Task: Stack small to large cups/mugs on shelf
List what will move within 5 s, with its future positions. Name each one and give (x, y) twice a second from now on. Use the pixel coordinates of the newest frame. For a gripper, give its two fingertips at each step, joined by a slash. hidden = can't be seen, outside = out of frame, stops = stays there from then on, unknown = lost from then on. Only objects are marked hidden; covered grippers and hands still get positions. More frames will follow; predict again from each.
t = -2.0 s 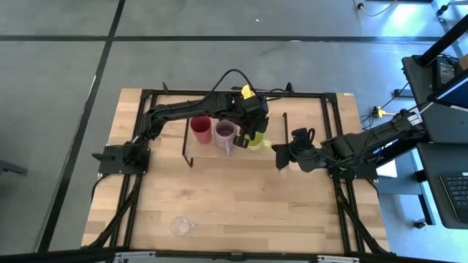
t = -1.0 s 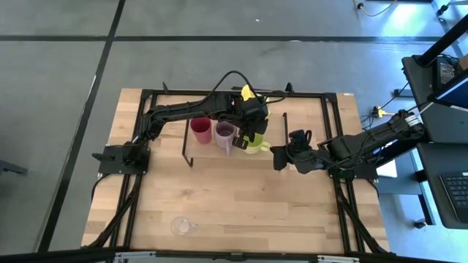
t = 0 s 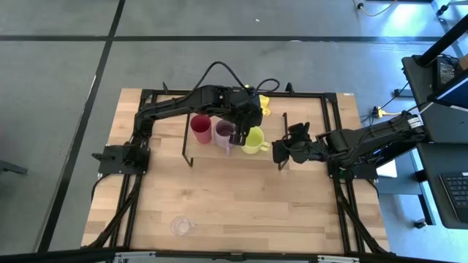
robot's left gripper: (255, 122)/(254, 126) (257, 124)/(256, 129) (254, 125)/(254, 129) (257, 125)/(256, 129) (260, 123)/(259, 128) (261, 124)/(260, 128) (263, 125)/(262, 129) (260, 123)/(259, 127) (257, 122)/(257, 127) (226, 167)/(225, 172) (174, 202)/(176, 206)
robot's right gripper: (272, 144)/(276, 142) (266, 148)/(270, 146) (266, 147)/(269, 145) (265, 147)/(269, 145) (263, 146)/(267, 145) (257, 151)/(260, 150) (256, 151)/(259, 149) (257, 152)/(260, 150) (264, 139)/(267, 137) (269, 170)/(272, 166) (273, 183)/(274, 179)

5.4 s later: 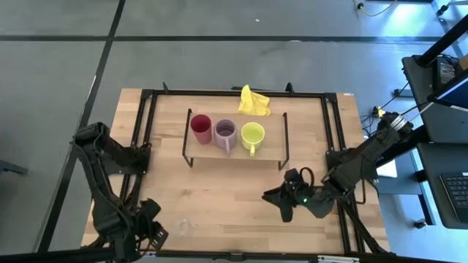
clear glass mug: (182, 226) (185, 226) (189, 227) (203, 229) (224, 231) (233, 232) (233, 232) (233, 231) (234, 230) (236, 229) (239, 228)
robot's left gripper: (161, 226)/(164, 228) (166, 226)/(170, 228) (173, 227)/(177, 228) (195, 220)/(199, 221) (220, 224)/(223, 226) (227, 218)/(229, 220) (220, 220)/(223, 223) (216, 229)/(219, 231) (224, 224)/(226, 226) (229, 217)/(232, 220) (228, 219)/(230, 222)
robot's right gripper: (263, 197)/(264, 193) (258, 203)/(259, 199) (258, 204)/(259, 200) (259, 206)/(260, 202) (266, 221)/(268, 217) (253, 234)/(255, 231) (239, 236)/(242, 232) (240, 234)/(243, 230) (239, 230)/(243, 226) (241, 230)/(245, 226) (242, 227)/(245, 225)

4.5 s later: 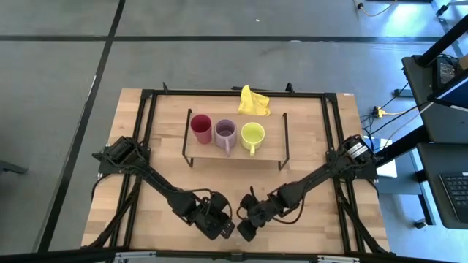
clear glass mug: (236, 229) (239, 228) (242, 226) hidden hidden hidden (290, 144) (285, 143) (280, 140) (275, 137) (271, 137)
robot's left gripper: (229, 217)/(232, 220) (228, 219)/(230, 222) (220, 232)/(222, 234) (213, 233)/(216, 236) (217, 227)/(219, 230) (217, 226)/(219, 229) (221, 222)/(223, 225) (225, 215)/(227, 218) (227, 211)/(229, 214) stops
robot's right gripper: (241, 230)/(245, 226) (242, 227)/(245, 225) (244, 225)/(245, 225) (269, 189)/(269, 189) (281, 150)/(281, 150) (281, 145)/(281, 145) (290, 131)/(290, 131) (295, 133)/(295, 133) (291, 130)/(291, 130) (284, 125)/(284, 125) (278, 127)/(279, 127)

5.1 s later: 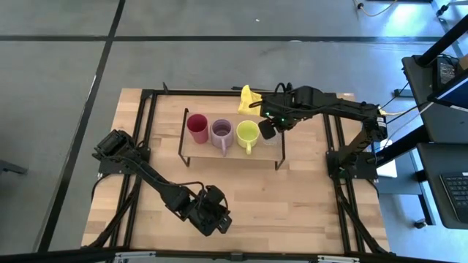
robot's left gripper: (228, 209)/(230, 212) (226, 209)/(229, 212) (224, 214)/(227, 217) (224, 214)/(227, 217) (228, 203)/(229, 208) (212, 177)/(211, 183) (188, 167)/(186, 172) (173, 144)/(172, 148) (162, 131)/(162, 135) (177, 144)/(177, 148) (184, 153)/(183, 157)
robot's right gripper: (278, 127)/(279, 127) (278, 132)/(279, 131) (278, 132)/(281, 131) (276, 130)/(280, 128) (265, 109)/(266, 107) (307, 138)/(307, 133) (327, 152)/(324, 145) (331, 137)/(329, 132) (323, 136)/(322, 131) (321, 150)/(319, 145) (312, 155)/(311, 150)

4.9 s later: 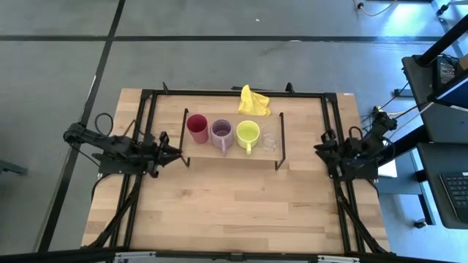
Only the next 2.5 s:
robot's right gripper: (317, 151)/(315, 146) (301, 167)/(300, 162) stops

